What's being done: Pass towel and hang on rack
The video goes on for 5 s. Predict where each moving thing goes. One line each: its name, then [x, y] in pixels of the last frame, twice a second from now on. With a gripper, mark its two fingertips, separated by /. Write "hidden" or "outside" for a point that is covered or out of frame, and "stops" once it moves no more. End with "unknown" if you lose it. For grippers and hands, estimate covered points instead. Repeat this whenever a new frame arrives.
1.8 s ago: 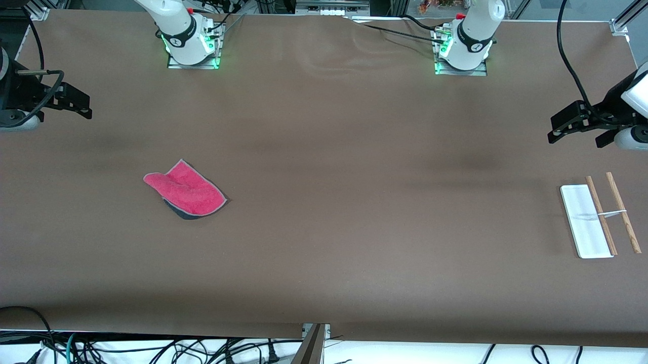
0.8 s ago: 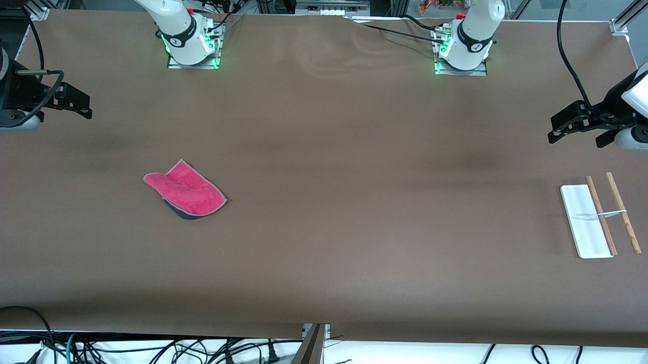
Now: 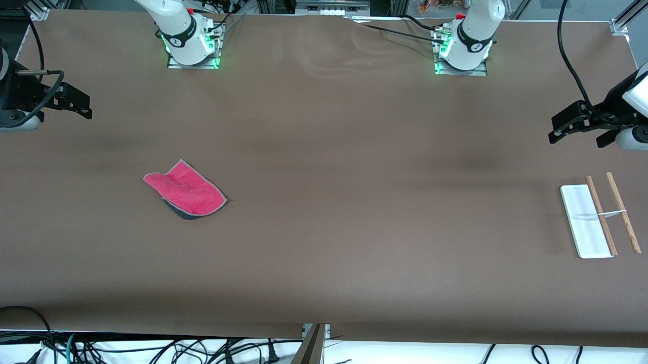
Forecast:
robot's left gripper: [553, 137]/[597, 139] [553, 137]/[597, 139] [553, 137]/[598, 139] [554, 137]/[598, 139] [554, 137]/[599, 139] [554, 137]/[599, 139] [554, 137]/[598, 139] [554, 135]/[598, 137] [550, 135]/[594, 137] [545, 134]/[589, 137] [539, 134]/[583, 137]
robot's right gripper: [44, 118]/[88, 115] [44, 118]/[88, 115] [45, 118]/[89, 116] [59, 131]/[101, 128] [124, 180]/[159, 172] [144, 215]/[175, 203] [158, 222]/[184, 208] [161, 220]/[186, 205] [163, 219]/[186, 203] [169, 217]/[184, 206] [176, 213]/[177, 213]

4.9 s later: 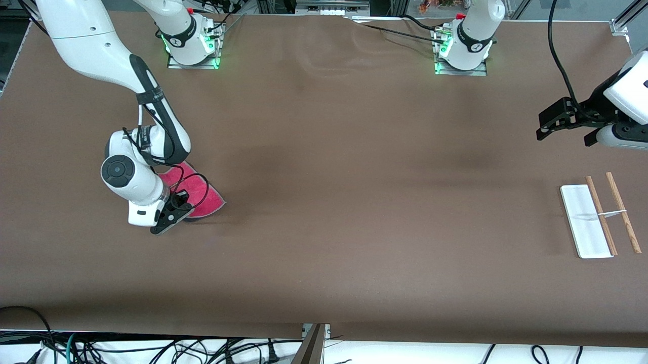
pink and grey towel: [188, 193] [193, 211] [234, 200] [284, 183] [330, 164] [356, 157] [373, 155] [378, 156] stops
robot's left gripper: [540, 134]/[584, 137] [536, 133]/[580, 137] [539, 133]/[584, 137] [553, 135]/[597, 137] [549, 138]/[592, 140] [517, 151]/[554, 160] [468, 158]/[494, 178] [422, 139]/[439, 165] [414, 130]/[430, 157] [408, 139]/[425, 165] [411, 149]/[417, 160]
robot's right gripper: [176, 213]/[178, 212] [174, 219]/[175, 218] [216, 203]/[216, 202] [284, 175]/[284, 175] [336, 154]/[336, 154] [368, 142]/[369, 142] [379, 141]/[379, 141] [384, 145]/[385, 145] stops

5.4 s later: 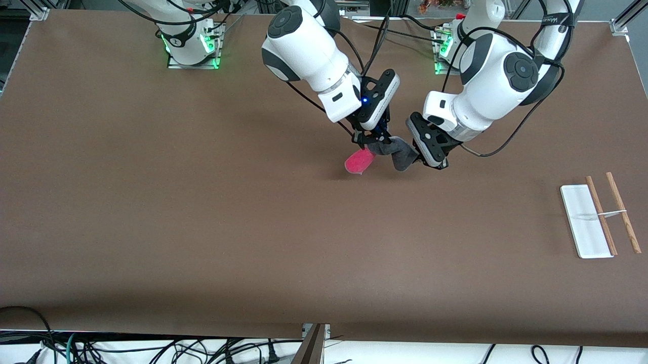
pink and grey towel: [381, 156] [408, 175] [460, 187] [502, 192] [557, 192] [586, 194] [591, 206] [611, 209] [605, 207] stops
robot's left gripper: [416, 155]/[417, 155] [440, 157]/[441, 158] [467, 160]/[467, 161] [535, 165]/[536, 166] [577, 175]/[578, 176] [616, 172]/[617, 173] [642, 184]/[643, 184] outside outside outside outside
robot's right gripper: [388, 142]/[388, 142] [386, 146]/[390, 139] [370, 155]/[388, 128] [298, 176]/[325, 150] [185, 185]/[220, 168] [67, 168]/[110, 161] [32, 138]/[78, 136] [23, 118]/[69, 118] [27, 114]/[73, 114] stops

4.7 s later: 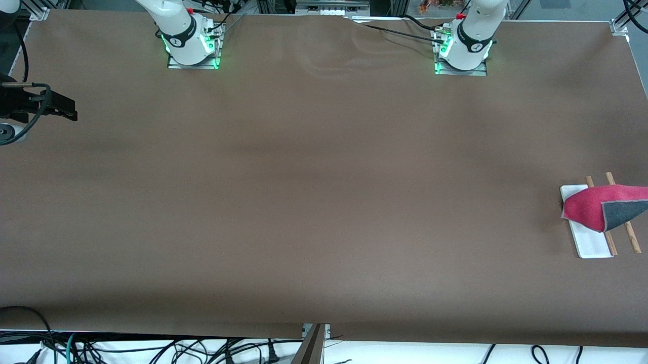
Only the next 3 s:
robot's left gripper: outside outside outside outside [618, 130]/outside [571, 111]/[615, 108] [560, 109]/[604, 105]

